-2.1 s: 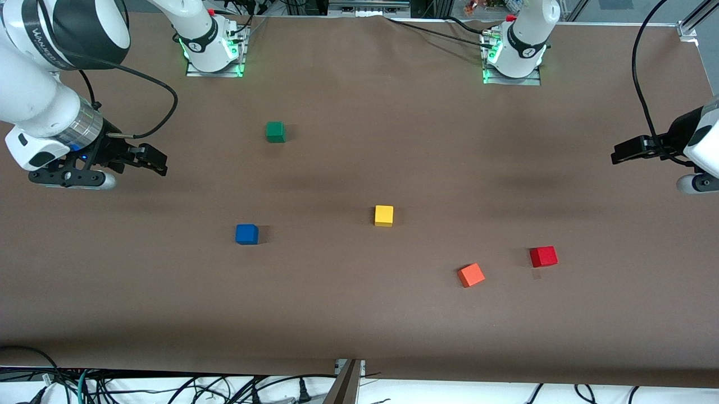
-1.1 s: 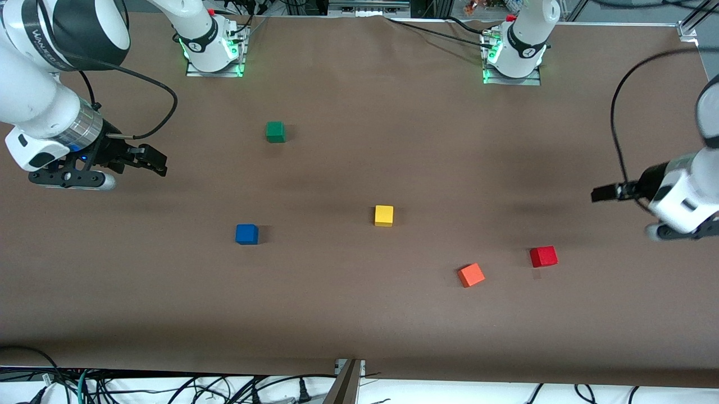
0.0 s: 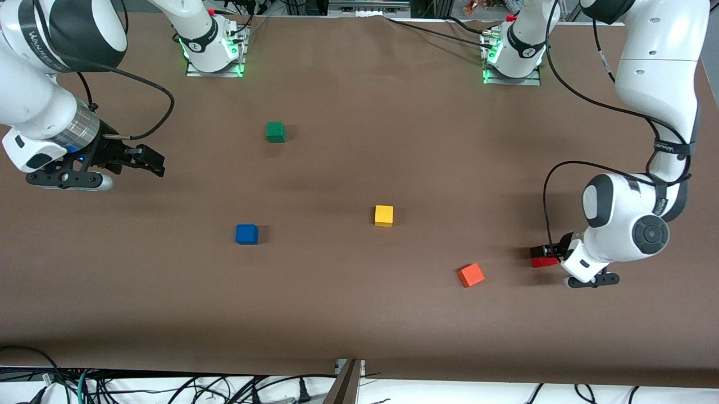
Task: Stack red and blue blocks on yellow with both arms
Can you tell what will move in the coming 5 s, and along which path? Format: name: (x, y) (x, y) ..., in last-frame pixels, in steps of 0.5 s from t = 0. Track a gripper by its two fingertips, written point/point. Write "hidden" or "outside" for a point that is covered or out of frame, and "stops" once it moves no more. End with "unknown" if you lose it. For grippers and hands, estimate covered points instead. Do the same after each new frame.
red block: (544, 257) (543, 257) (542, 261) (513, 262) (461, 254) hidden (389, 212) (387, 212) (385, 212) hidden hidden
blue block: (246, 235) (246, 235) (246, 235) (246, 235) (246, 235) (246, 235) (246, 235) (246, 235) (246, 235) (247, 236) (261, 232)
robot's left gripper: (533, 254)/(563, 252) (529, 256)/(557, 254) (533, 258)/(550, 256) (518, 268)/(537, 267) (436, 242)/(456, 242) (400, 223)/(419, 223) (379, 208)/(397, 210) (376, 207)/(393, 209) (375, 208)/(393, 210) (375, 209)/(393, 211) (391, 232)/(426, 232)
robot's right gripper: (121, 171)/(161, 173) (122, 171)/(161, 173) (122, 171)/(161, 173) (121, 171)/(161, 173) (121, 172)/(160, 173) (140, 182)/(177, 182) (166, 206)/(202, 204) (216, 239)/(247, 237) (228, 239)/(256, 237) (238, 237)/(255, 236) (241, 236)/(259, 236)

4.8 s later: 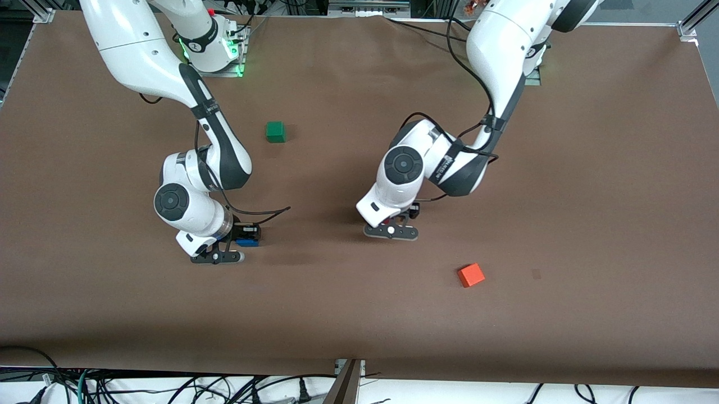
blue block: (247, 237) (276, 227) (354, 209) (381, 205) hidden hidden hidden hidden (385, 205) stops
robot's left gripper: (374, 214)/(399, 217) (450, 254)/(488, 250) (576, 251)/(617, 241) (625, 203)/(669, 193) (620, 170)/(663, 160) (614, 171)/(656, 162) stops
robot's right gripper: (238, 238)/(255, 238) (265, 228)/(284, 229) (343, 206)/(363, 209) (371, 199)/(391, 201) (373, 201)/(392, 202) (377, 207)/(396, 208) (377, 207)/(397, 208) (375, 208)/(395, 209) (365, 206)/(398, 208) (330, 213)/(366, 219) (242, 205)/(279, 212)

